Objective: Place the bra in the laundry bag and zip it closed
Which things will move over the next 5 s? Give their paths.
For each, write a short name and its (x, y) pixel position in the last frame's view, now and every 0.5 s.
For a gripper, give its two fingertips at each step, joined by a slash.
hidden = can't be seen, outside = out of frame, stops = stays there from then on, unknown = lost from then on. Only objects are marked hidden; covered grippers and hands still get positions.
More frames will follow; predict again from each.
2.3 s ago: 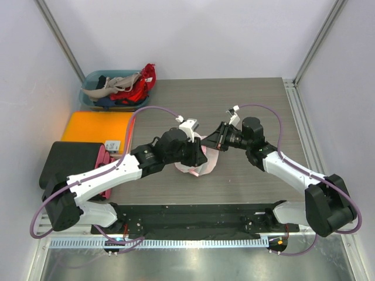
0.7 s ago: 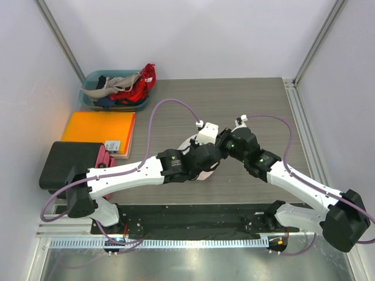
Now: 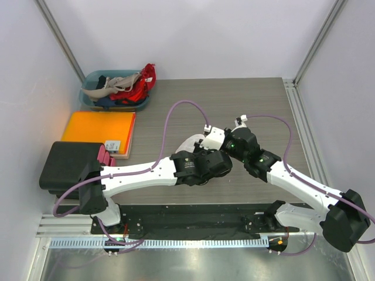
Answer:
white mesh laundry bag with pink trim: (198, 156) (198, 156) (198, 155) (197, 155) (197, 155) (197, 155) (197, 155) (206, 144) (202, 149) (204, 156) (210, 161)
robot's left gripper: (201, 154)/(203, 155) (202, 156)/(202, 156) (196, 155)/(204, 159) (203, 153)/(208, 155) (201, 153)/(205, 154) (202, 154)/(203, 154) (199, 156)/(200, 156) (188, 163)/(188, 163) (180, 148)/(197, 153) (189, 157)/(201, 161) (195, 161)/(195, 161)
robot's right gripper: (202, 144)/(203, 145) (202, 144)/(203, 145) (203, 143)/(203, 143) (203, 143)/(204, 144) (203, 143)/(204, 144) (203, 143)/(204, 144) (203, 144)/(203, 144) (210, 134)/(211, 135) (205, 137)/(206, 138) (201, 144)/(201, 144) (201, 147)/(201, 148)

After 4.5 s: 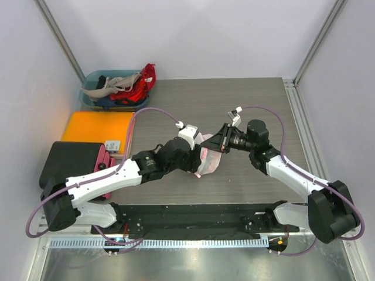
white mesh laundry bag with pink trim: (204, 156) (210, 161) (210, 167) (211, 168) (213, 172) (210, 167) (206, 163) (208, 161) (209, 160) stops
robot's left gripper: (190, 158)/(200, 162) (194, 161)/(194, 161) (192, 161)/(192, 161) (193, 162)/(193, 162) (196, 168)/(196, 168) (190, 152)/(190, 152) (196, 151)/(203, 157) (210, 164)/(214, 166) (212, 162)/(218, 164) (206, 160)/(210, 161) (197, 161)/(207, 162)
robot's right gripper: (201, 144)/(201, 145) (201, 148)/(201, 148) (201, 151)/(208, 154) (205, 141)/(217, 148) (205, 152)/(211, 155) (208, 150)/(209, 151) (209, 148)/(209, 148) (215, 148)/(215, 148) stops

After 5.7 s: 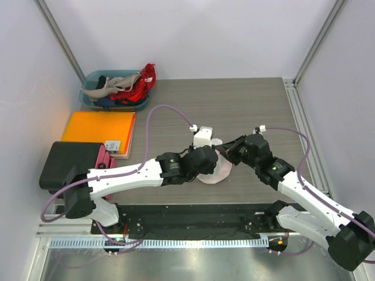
white mesh laundry bag with pink trim: (212, 162) (210, 162) (210, 162) (211, 164) (212, 170) (209, 173) (212, 163) (212, 169) (209, 167) (203, 167) (198, 167)
robot's left gripper: (207, 160)/(214, 161) (208, 158)/(214, 160) (191, 161)/(198, 165) (197, 166)/(204, 171) (197, 164)/(197, 164) (198, 162)/(198, 162) (202, 154)/(202, 154) (203, 156)/(203, 156) (203, 157)/(203, 157) (188, 149)/(196, 155) (187, 157)/(192, 162)
robot's right gripper: (216, 148)/(216, 148) (215, 148)/(215, 148) (212, 148)/(213, 149) (211, 148)/(211, 149) (205, 149)/(212, 157) (214, 152)/(223, 151) (207, 159)/(212, 157) (204, 155)/(209, 154) (206, 154)/(206, 154) (205, 158)/(205, 158) (202, 164)/(202, 164)

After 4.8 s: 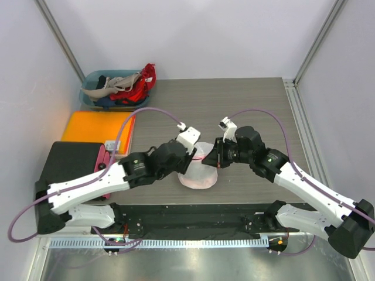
white mesh laundry bag with pink trim: (197, 167) (199, 168) (198, 169) (198, 170) (200, 174) (200, 178) (205, 176) (206, 175) (203, 175) stops
robot's left gripper: (187, 155)/(192, 159) (195, 161)/(201, 168) (190, 162)/(198, 172) (192, 163)/(198, 172) (194, 166)/(194, 166) (191, 169)/(191, 169) (189, 155)/(201, 175) (198, 165)/(200, 167) (198, 166)/(199, 167) (199, 168)/(199, 168) (197, 163)/(203, 175)
robot's right gripper: (203, 161)/(203, 161) (201, 165)/(201, 165) (200, 167)/(200, 167) (199, 167)/(199, 167) (201, 167)/(201, 167) (213, 161)/(213, 161) (211, 164)/(211, 164) (206, 169)/(213, 169) (208, 153)/(215, 161) (210, 154)/(214, 161) (210, 159)/(210, 161)

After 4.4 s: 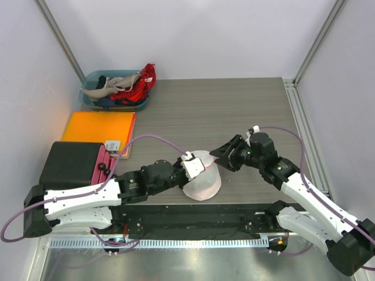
white mesh laundry bag with pink trim: (201, 176) (202, 175) (207, 171) (213, 161) (211, 153) (210, 149) (206, 148) (199, 148) (197, 159) (199, 162) (200, 162)
robot's left gripper: (199, 168)/(199, 168) (198, 167)/(201, 172) (208, 153)/(214, 160) (207, 151)/(215, 159) (208, 145)/(217, 152) (210, 142)/(215, 145) (202, 147)/(202, 147) (183, 156)/(183, 156) (204, 158)/(204, 158) (207, 159)/(207, 159) (205, 161)/(205, 161)
robot's right gripper: (211, 153)/(215, 161) (210, 159)/(211, 161) (211, 158)/(211, 158) (218, 144)/(218, 145) (219, 137)/(219, 137) (218, 133)/(218, 134) (223, 132)/(223, 133) (211, 131)/(211, 132) (208, 131)/(219, 138) (208, 155)/(215, 162) (206, 153)/(208, 157)

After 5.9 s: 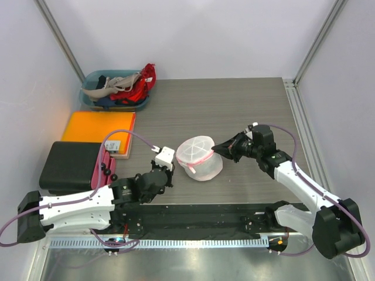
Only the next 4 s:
white mesh laundry bag with pink trim: (200, 158) (206, 156) (207, 156) (207, 155) (209, 155) (211, 155) stops
robot's left gripper: (175, 166)/(175, 166) (201, 155)/(212, 161) (205, 156)/(212, 159) (204, 154)/(206, 155) (185, 158)/(185, 158) (180, 154)/(192, 158) (199, 153)/(205, 155) (204, 149)/(212, 151) (204, 148)/(210, 150)
robot's right gripper: (213, 149)/(213, 149) (216, 147)/(216, 147) (217, 145)/(217, 145) (217, 145)/(217, 145) (217, 143)/(217, 144) (216, 142)/(216, 143) (219, 140)/(219, 140) stops

